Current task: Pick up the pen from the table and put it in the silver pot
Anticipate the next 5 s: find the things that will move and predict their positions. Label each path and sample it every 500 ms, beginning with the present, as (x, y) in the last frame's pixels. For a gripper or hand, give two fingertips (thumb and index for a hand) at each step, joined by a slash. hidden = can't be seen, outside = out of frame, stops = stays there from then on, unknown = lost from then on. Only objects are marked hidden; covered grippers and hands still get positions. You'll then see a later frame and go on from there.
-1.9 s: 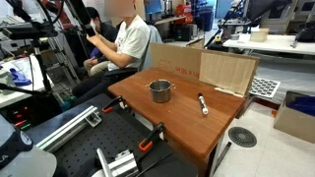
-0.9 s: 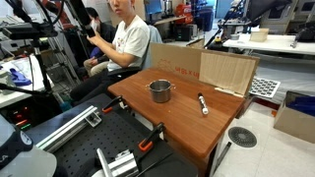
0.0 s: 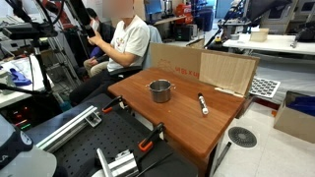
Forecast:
gripper: (93, 36)/(87, 31) (93, 36)/(87, 31) (93, 36)/(87, 31) (93, 36)/(87, 31) (93, 36)/(87, 31) (93, 36)/(87, 31) (101, 32)/(94, 31) (120, 31)/(107, 34) (152, 26)/(131, 36) (178, 27)/(154, 39) (187, 40)/(162, 49)

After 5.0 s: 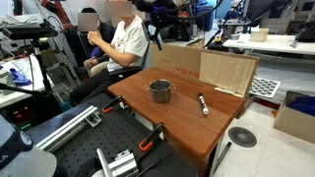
gripper: (187, 40)/(162, 49) (183, 60)/(160, 64) (191, 66)/(167, 69) (197, 75)/(174, 80) (203, 77)/(180, 82) (203, 77)/(180, 82) (204, 80)/(181, 85) (209, 89)/(185, 93) (214, 89)/(191, 94) (208, 95)/(189, 99) (210, 101)/(194, 103)

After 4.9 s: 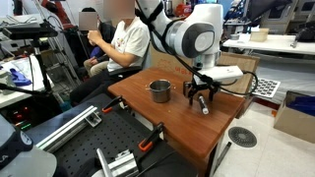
black and white marker pen: (203, 104) (204, 104) (206, 104) (204, 102) (200, 94) (186, 86) (172, 78) (163, 74) (160, 77) (160, 79) (161, 82)
gripper: (210, 100)/(192, 103) (207, 101)/(200, 102) (205, 101)/(201, 101) (204, 101)/(199, 101) (202, 90)/(197, 91) (183, 78)/(178, 78) (171, 68)/(166, 68) (163, 68)/(159, 69) (160, 70)/(156, 70) (159, 73)/(155, 73) (162, 77)/(158, 77)

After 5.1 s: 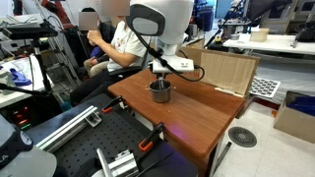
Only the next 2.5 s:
human hand on the left: (94, 30)/(89, 32) (88, 32)/(82, 33) (78, 31)/(72, 30) (76, 32)/(72, 29) (79, 32)/(75, 30) (87, 31)/(82, 31)
human hand on the right: outside (94, 34)/(90, 35) (94, 32)/(90, 33) (93, 35)/(89, 36) (88, 33)/(83, 32) (90, 39)/(87, 41)
gripper: (163, 77)/(157, 78) (170, 76)/(154, 77) (173, 76)/(155, 76) stops

